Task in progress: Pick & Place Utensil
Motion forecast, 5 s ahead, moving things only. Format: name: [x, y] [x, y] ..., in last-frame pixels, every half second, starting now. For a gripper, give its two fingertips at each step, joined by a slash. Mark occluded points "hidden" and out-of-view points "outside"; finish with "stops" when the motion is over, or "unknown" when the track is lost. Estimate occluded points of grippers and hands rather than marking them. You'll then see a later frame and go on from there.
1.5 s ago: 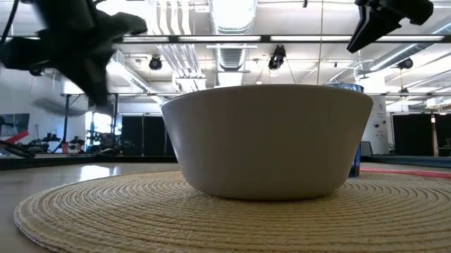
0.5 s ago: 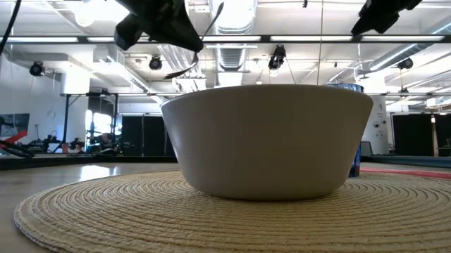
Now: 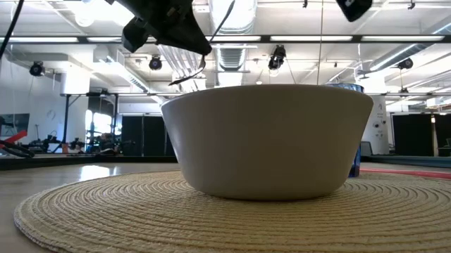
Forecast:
metal fork with teal handle: [206, 48] [216, 46] [226, 43] [234, 41] [234, 41] [234, 41] [234, 41] [238, 42] [247, 42] [266, 25] [266, 10]
robot's left gripper: [206, 48]/[206, 48] [218, 33]/[218, 33] [232, 36]/[232, 36] [234, 38]/[235, 38] [234, 38]/[235, 38] [234, 38]/[235, 38] [234, 38]/[234, 38] [233, 39]/[235, 38] [233, 40]/[241, 39] [215, 35]/[225, 34] [186, 34]/[194, 33]
robot's right gripper: outside outside outside outside outside/[263, 5] outside outside outside outside outside outside

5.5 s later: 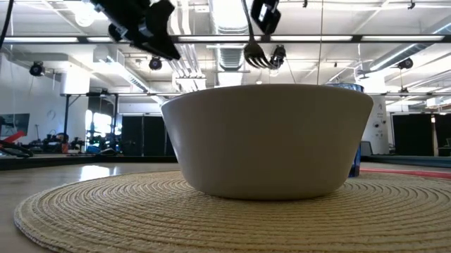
metal fork with teal handle: [252, 31] [225, 62] [218, 85] [221, 103] [228, 109] [240, 117] [244, 120] [244, 120] [244, 120] hidden hidden
white bowl: [266, 140] [266, 140] [267, 140] [271, 139] [276, 139] [284, 139] [288, 139] stops
robot's left gripper: [170, 55]/[177, 55] [163, 70]/[170, 69] stops
robot's right gripper: outside [206, 16]/[206, 16] [200, 49]/[200, 49] [201, 72]/[201, 72] [206, 77]/[206, 78] [211, 83]/[211, 86] [217, 88]/[216, 90] [216, 88]/[215, 91] [217, 88]/[216, 91] [223, 85]/[219, 97] [246, 38]/[240, 54]

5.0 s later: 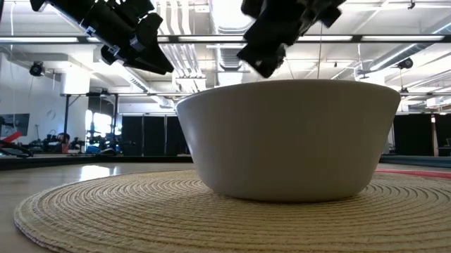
red wrapped straw: [407, 172] [407, 172] [407, 172] [407, 172] [407, 172] [407, 172] [407, 172] [408, 172] [410, 172] [412, 171] [414, 163]
robot's right gripper: [246, 38]/[240, 54] outside/[300, 3] [368, 18]/[361, 32] [418, 75]/[414, 83] outside outside outside outside outside outside outside

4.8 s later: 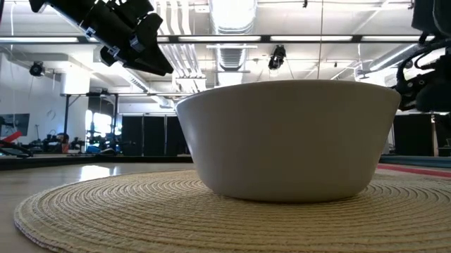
red wrapped straw: [413, 171] [415, 151] [400, 113] [345, 47] [328, 24] [323, 14] [313, 6] [297, 3] [282, 0] stops
robot's left gripper: [163, 70]/[170, 68] [163, 70]/[170, 68] [163, 70]/[170, 68] [163, 70]/[170, 68] [165, 69]/[172, 66] [179, 57]/[185, 52] [220, 6]/outside outside outside outside outside
robot's right gripper: outside outside [423, 119]/[423, 119] [370, 62]/[370, 62] [337, 20]/[337, 20] [331, 26]/[331, 26] [327, 17]/[327, 17] outside [291, 2]/[291, 2] [283, 12]/[283, 12] [284, 12]/[284, 12]

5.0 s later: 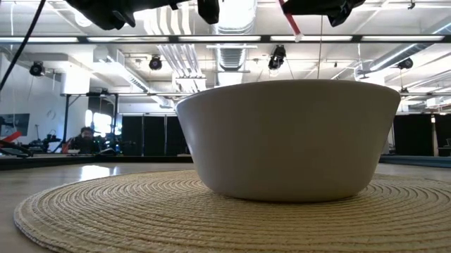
red wrapped straw: [278, 0] [280, 0] [272, 11] [273, 11] [272, 12] [271, 15] [270, 21] [277, 24] [303, 14] [323, 15] [326, 29]
robot's left gripper: outside outside outside outside outside outside outside [262, 10]/[265, 2] [253, 18]/[257, 9] [243, 19]/[246, 11] [243, 20]/[246, 11]
robot's right gripper: [284, 12]/[284, 12] [284, 12]/[284, 13] outside/[286, 5] outside outside outside outside outside outside outside outside

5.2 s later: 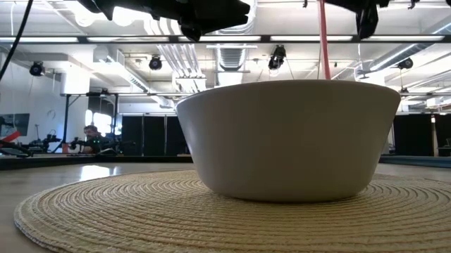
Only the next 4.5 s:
red wrapped straw: [323, 37] [330, 60] [335, 76] [335, 77] [335, 77] [335, 83] [335, 89] stops
robot's right gripper: outside [319, 30]/[319, 30] [324, 48]/[324, 48] [325, 50]/[325, 50] [325, 50]/[325, 50] [325, 48]/[325, 54] [325, 46]/[325, 56] [331, 57]/[333, 67] [347, 45]/[347, 60] [376, 25]/[372, 48]

